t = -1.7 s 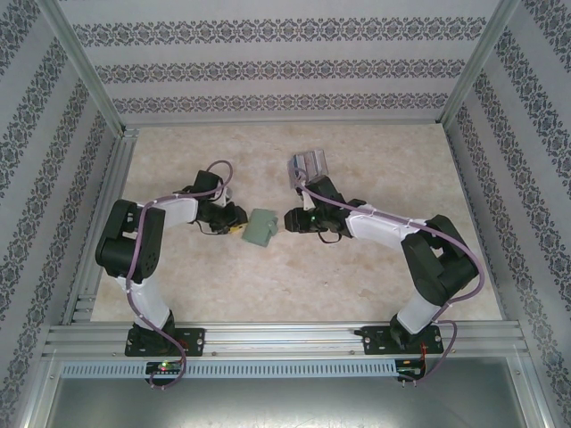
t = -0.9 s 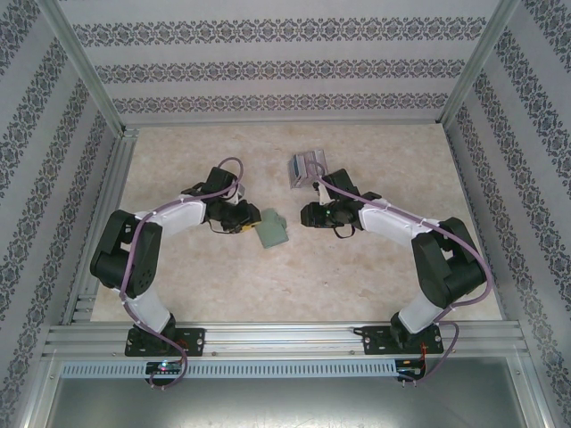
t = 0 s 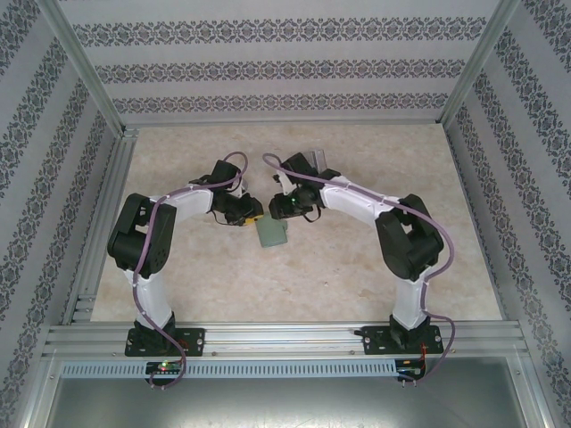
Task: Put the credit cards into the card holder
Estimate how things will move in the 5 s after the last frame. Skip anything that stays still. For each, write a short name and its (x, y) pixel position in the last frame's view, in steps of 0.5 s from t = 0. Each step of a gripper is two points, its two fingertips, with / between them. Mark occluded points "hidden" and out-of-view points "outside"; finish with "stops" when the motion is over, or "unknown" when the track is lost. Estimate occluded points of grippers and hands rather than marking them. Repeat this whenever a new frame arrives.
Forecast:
green card holder wallet: (271, 229) (271, 229) (271, 229) (271, 229) (272, 229) (272, 228) (272, 228) (272, 228) (272, 229) (269, 229) (256, 229)
robot's left gripper: (256, 219)/(262, 216) (256, 219)/(262, 215) (255, 212)/(261, 209) (255, 212)/(261, 209) (255, 212)/(261, 209) (251, 227)/(257, 224) (257, 226)/(259, 224) (258, 227)/(259, 226) (258, 230)/(258, 229) (251, 233)/(255, 230) (218, 234)/(226, 226)
robot's right gripper: (275, 213)/(285, 211) (275, 218)/(284, 215) (273, 222)/(282, 218) (279, 221)/(284, 219) (282, 220)/(285, 219) (297, 221)/(305, 220) (271, 221)/(280, 221) (276, 225)/(285, 225) (268, 223)/(277, 224) (247, 220)/(254, 222) (232, 227)/(241, 227)

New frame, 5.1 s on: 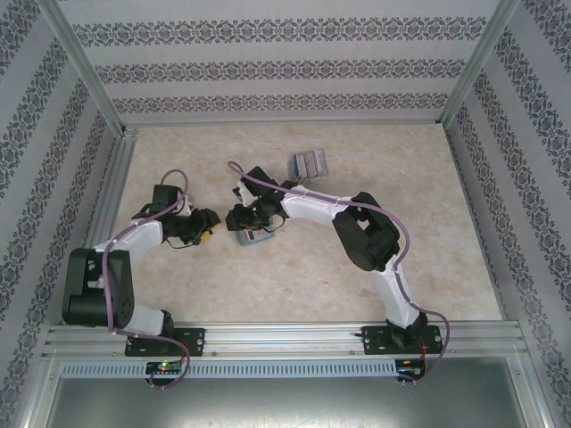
green card holder wallet: (253, 229) (252, 226) (252, 224) (252, 224) (254, 225) (253, 223) (238, 227) (226, 234) (230, 231) stops
robot's left gripper: (212, 232)/(221, 224) (206, 217)/(212, 210) (230, 227)/(236, 222) (241, 234)/(241, 233) (242, 233)/(242, 233) (237, 233)/(244, 226) (207, 242)/(220, 232) (182, 247)/(192, 234) (195, 238)/(204, 227) stops
robot's right gripper: (229, 229)/(238, 229) (237, 227)/(253, 226) (258, 229)/(273, 230) (251, 226)/(266, 227) (240, 222)/(254, 223) (233, 214)/(247, 217) (217, 222)/(230, 223) (216, 233)/(229, 233) (226, 233)/(243, 227) (226, 241)/(240, 229) (236, 231)/(240, 229)

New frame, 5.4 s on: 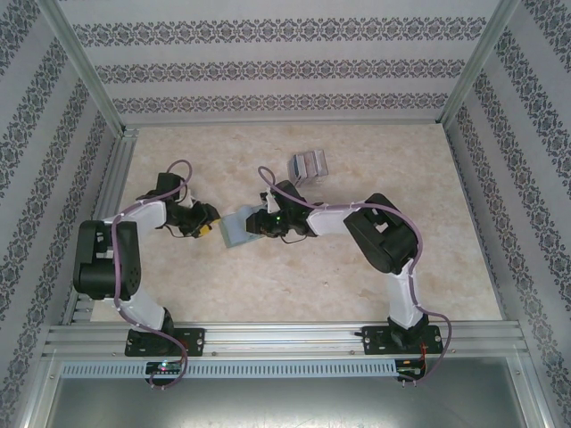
green card holder wallet: (247, 225) (255, 229) (260, 230) (261, 230) (263, 229) (268, 225) (273, 221) stops
robot's left gripper: (211, 228)/(219, 220) (222, 232)/(230, 226) (222, 232)/(229, 226) (226, 228)/(233, 223) (225, 228)/(233, 223) (226, 223)/(233, 218) (250, 213)/(259, 209) (266, 187)/(276, 182) (281, 180)/(291, 175) stops
robot's right gripper: (247, 229)/(253, 231) (251, 229)/(267, 232) (272, 211)/(289, 213) (247, 219)/(257, 217) (255, 227)/(265, 225) (294, 205)/(307, 205) (306, 192)/(320, 193) (320, 155)/(334, 159) (309, 154)/(322, 158) (303, 156)/(316, 159) (305, 157)/(316, 159)

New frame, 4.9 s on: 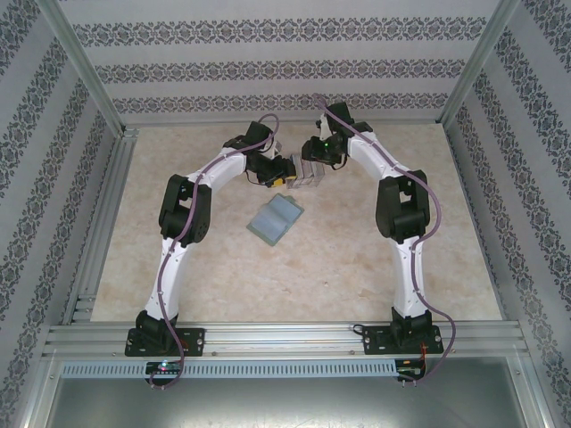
green card holder wallet: (276, 219) (276, 219) (276, 219) (276, 219) (276, 219) (271, 224) (265, 227) stops
white patterned credit card: (308, 165) (310, 164) (313, 160) (319, 152) (295, 200) (282, 218) (283, 219) (284, 219) (282, 204) (262, 220) (266, 224)
robot's left gripper: (285, 182)/(294, 177) (285, 182)/(294, 177) (285, 182)/(294, 177) (279, 192)/(289, 187) (267, 211)/(275, 207) (258, 221)/(260, 219) (253, 215)/(253, 215) (238, 223)/(238, 223) (240, 217)/(240, 217) (242, 222)/(243, 222) (243, 227)/(244, 227)
robot's right gripper: (305, 157)/(315, 160) (309, 156)/(314, 157) (318, 155)/(319, 155) (326, 148)/(327, 148) (297, 189)/(297, 189) (284, 209)/(284, 209) (273, 225)/(274, 225) (289, 213)/(289, 213) (285, 192)/(286, 192) (263, 208)/(264, 208) (262, 215)/(262, 215)

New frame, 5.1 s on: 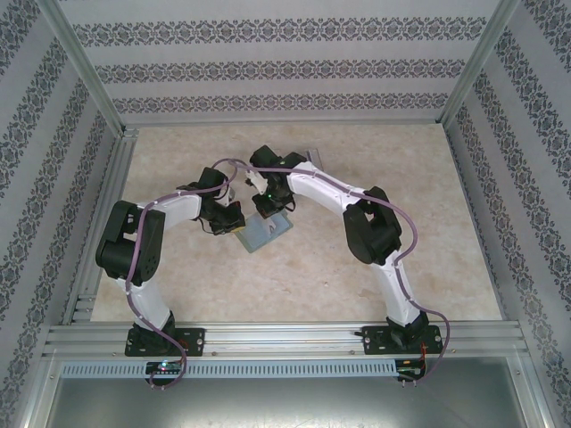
white patterned credit card: (268, 224) (284, 209) (256, 223) (279, 206) (269, 202) (264, 210) (258, 218) (256, 223) (255, 229) stops
robot's left gripper: (243, 227)/(244, 227) (243, 227)/(243, 227) (242, 227)/(242, 227) (235, 223)/(239, 221) (253, 223)/(258, 220) (249, 232)/(250, 232) (247, 233)/(248, 232) (246, 233)/(247, 233) (239, 235)/(245, 233) (227, 239)/(232, 237) (230, 247)/(233, 246)
robot's right gripper: (266, 213)/(267, 213) (284, 199)/(284, 199) (256, 213)/(256, 212) (280, 199)/(281, 199) (273, 194)/(273, 194) (270, 202)/(270, 202) (262, 209)/(262, 209) (261, 212)/(262, 212) (257, 223)/(257, 223) stops

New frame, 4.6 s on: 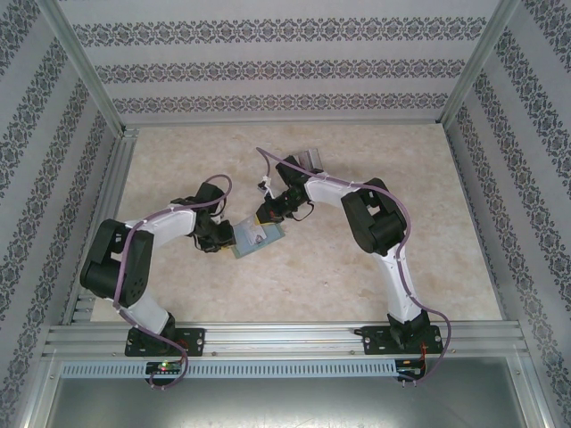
white patterned credit card: (254, 231) (254, 233) (246, 237) stops
robot's right gripper: (258, 223)/(258, 223) (257, 226)/(258, 226) (250, 229)/(250, 229) (250, 233)/(250, 233) (246, 232)/(248, 232) (248, 232)/(258, 230) (254, 227)/(265, 225) (286, 206)/(297, 205) (276, 224)/(287, 222) (275, 224)/(284, 222) (281, 223)/(282, 223)

